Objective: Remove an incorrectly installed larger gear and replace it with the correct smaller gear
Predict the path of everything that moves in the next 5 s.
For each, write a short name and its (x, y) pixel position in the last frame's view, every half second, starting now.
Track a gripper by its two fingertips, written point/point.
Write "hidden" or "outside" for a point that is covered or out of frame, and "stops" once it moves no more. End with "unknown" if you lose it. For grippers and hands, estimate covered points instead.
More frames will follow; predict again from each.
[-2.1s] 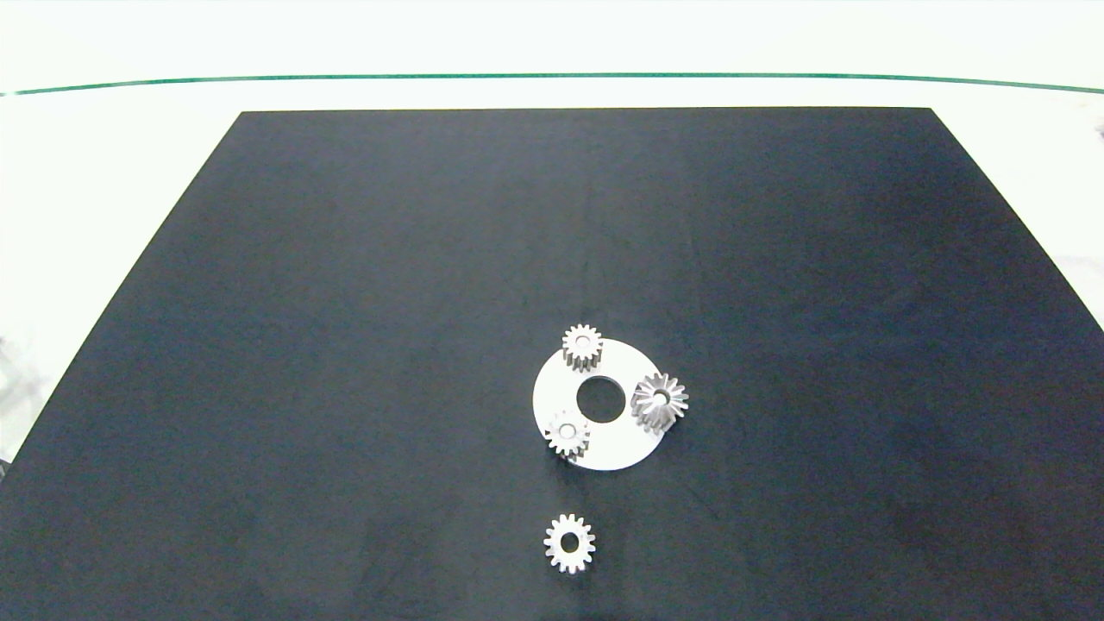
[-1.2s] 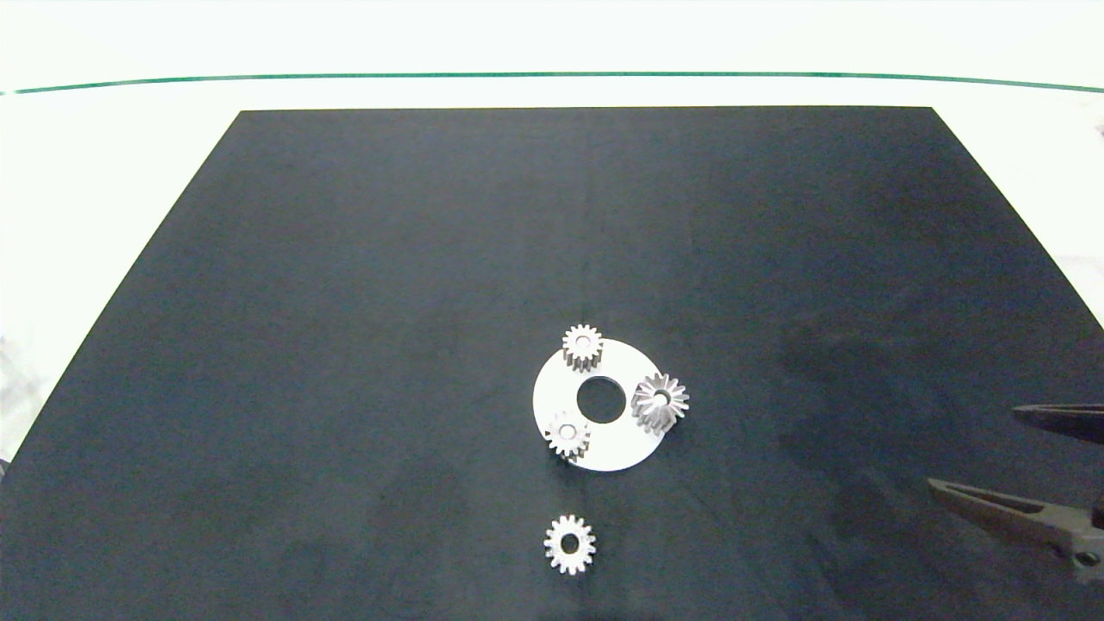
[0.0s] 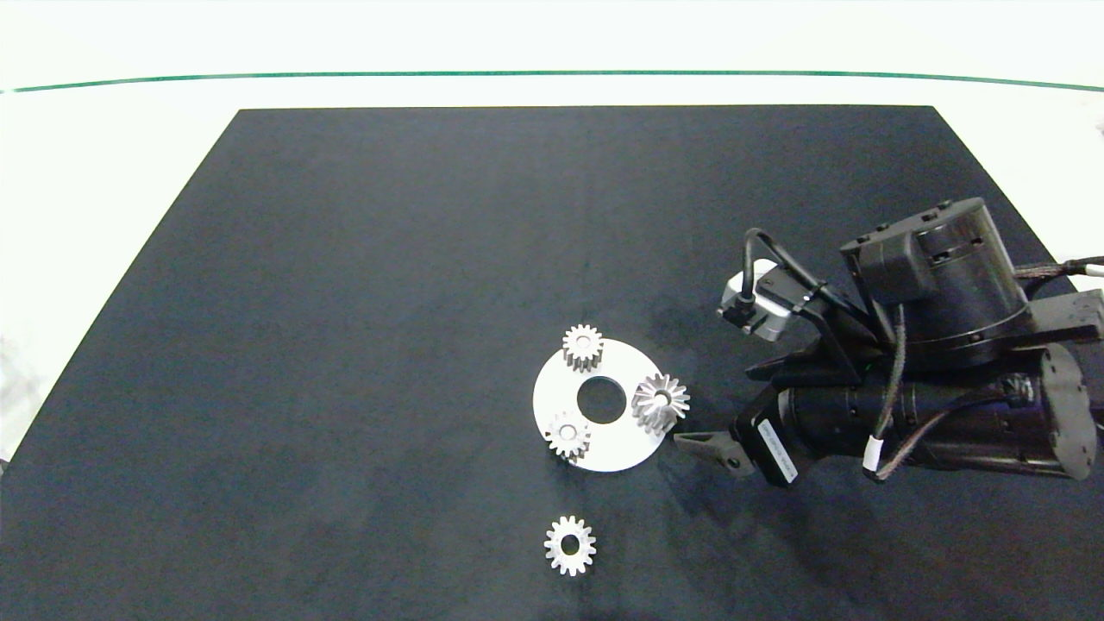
large metal gear: (659, 402) (659, 402) (659, 402) (659, 402) (659, 402) (659, 402) (659, 402) (661, 403) (667, 400) (679, 384) (751, 349)
robot's right gripper: (684, 433)/(753, 369) (645, 414)/(714, 354) (626, 420)/(690, 361) (631, 413)/(684, 365) (637, 410)/(680, 371) (642, 408)/(673, 379) (647, 405)/(668, 386) (651, 408)/(668, 392) (655, 401)/(672, 384) (666, 389)/(684, 372) (746, 348)/(766, 336)

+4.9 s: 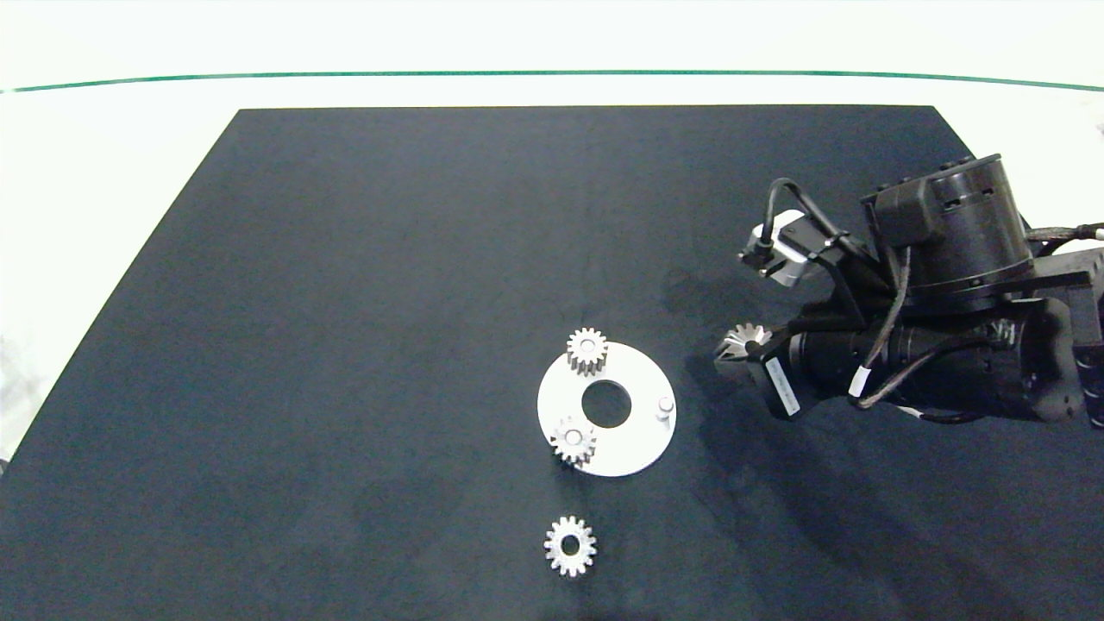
large metal gear: (745, 348) (787, 351) (788, 367) stops
robot's left gripper: outside outside outside outside outside outside (187, 599)/outside (320, 525)/outside (403, 504)/outside (435, 519)/outside (462, 494)/(518, 615)
robot's right gripper: (735, 351)/(754, 338) (776, 351)/(796, 341) (763, 371)/(811, 348) (753, 388)/(831, 349) (801, 400)/(887, 356) (839, 411)/(931, 362) (863, 408)/(960, 357) (900, 409)/(1005, 362) (937, 405)/(1048, 361) (976, 404)/(1093, 358) (1017, 406)/outside

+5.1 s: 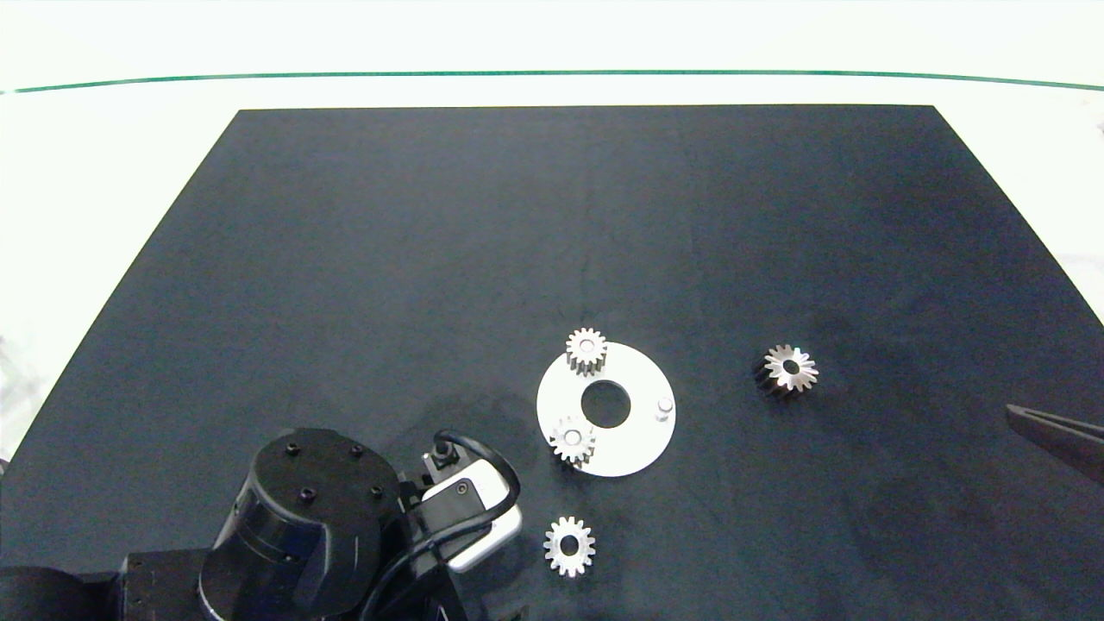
robot's left gripper: (463, 495)/(518, 616) (470, 514)/outside (503, 494)/(588, 604) (530, 495)/(620, 604) (538, 503)/(624, 607) (537, 505)/(621, 603) (550, 510)/(623, 593) (553, 517)/(610, 583) (551, 526)/(595, 577) (558, 534)/(589, 571) (565, 541)/(585, 564)
robot's right gripper: (1020, 405)/outside (1042, 414)/outside (1062, 413)/outside (1075, 409)/outside (1081, 410)/outside (1078, 416)/outside stops

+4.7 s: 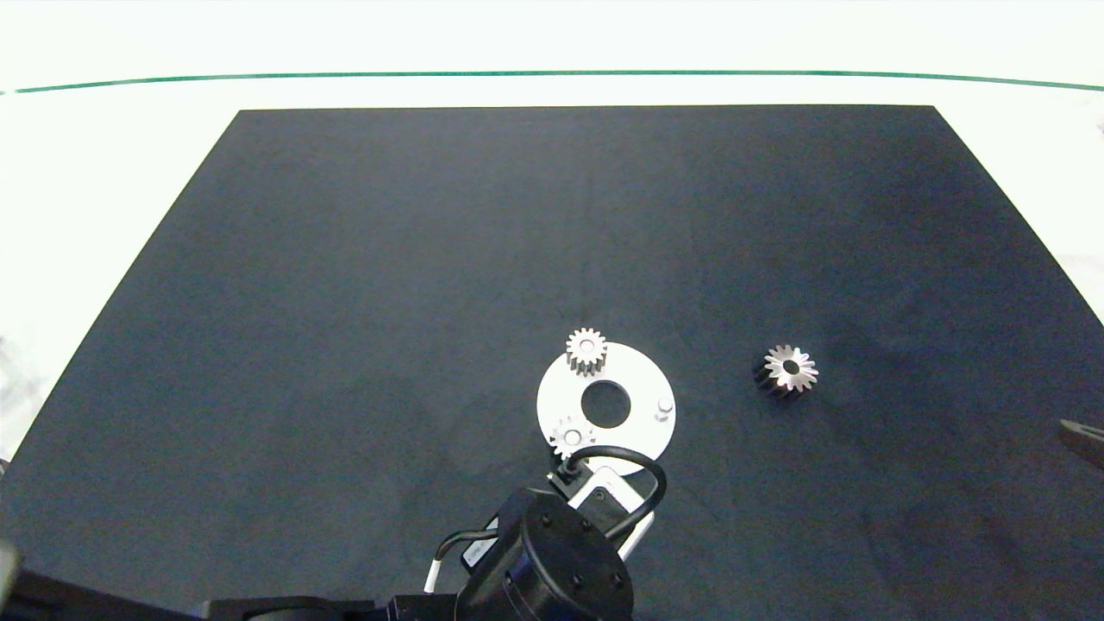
robot's left gripper: (561, 536)/(589, 568) (567, 544)/(583, 563) (567, 567)/(582, 587) (575, 555)/(591, 575) (577, 539)/(593, 559) (587, 494)/(605, 514) (617, 458)/(634, 476) (629, 422)/(646, 438) (647, 410)/(664, 426) (669, 411)/(686, 427) (674, 404)/(691, 420)
robot's right gripper: (1077, 421)/outside (1078, 424)/outside (1083, 426)/outside (1084, 427)/outside (1089, 428)/outside outside outside outside outside outside outside

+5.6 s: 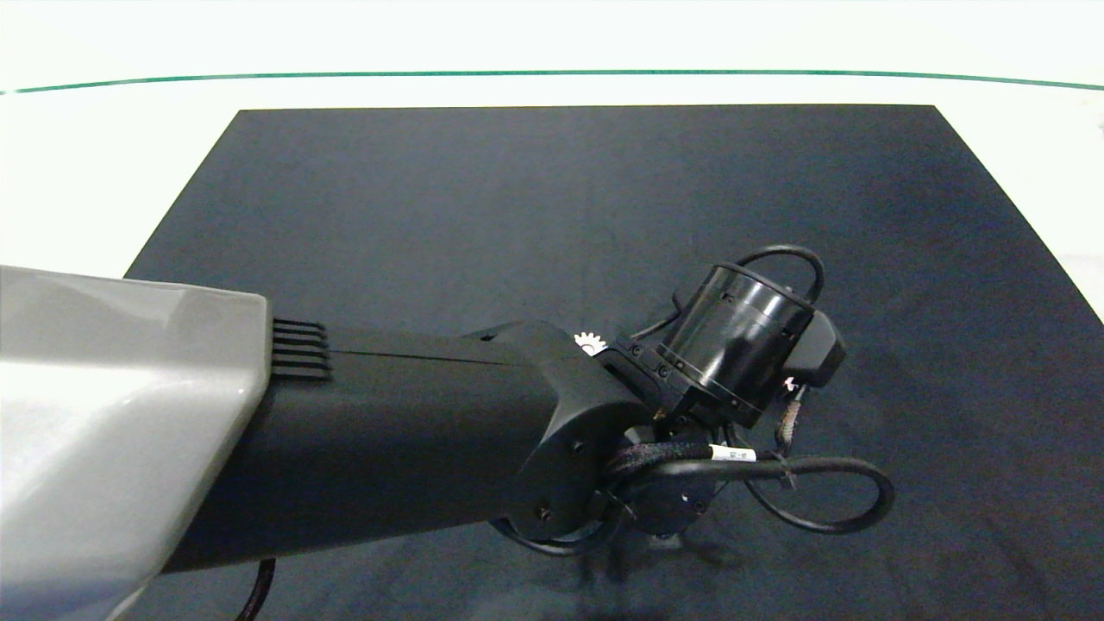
robot's left gripper: (671, 401)/(687, 415) (659, 397)/(675, 411) (659, 396)/(675, 411) (655, 412)/(671, 427) (654, 407)/(671, 422) (648, 414)/(665, 430) (650, 416)/(667, 431) (650, 417)/(667, 432) (657, 414)/(673, 429) (627, 389)/(710, 465) (613, 383)/(696, 459)

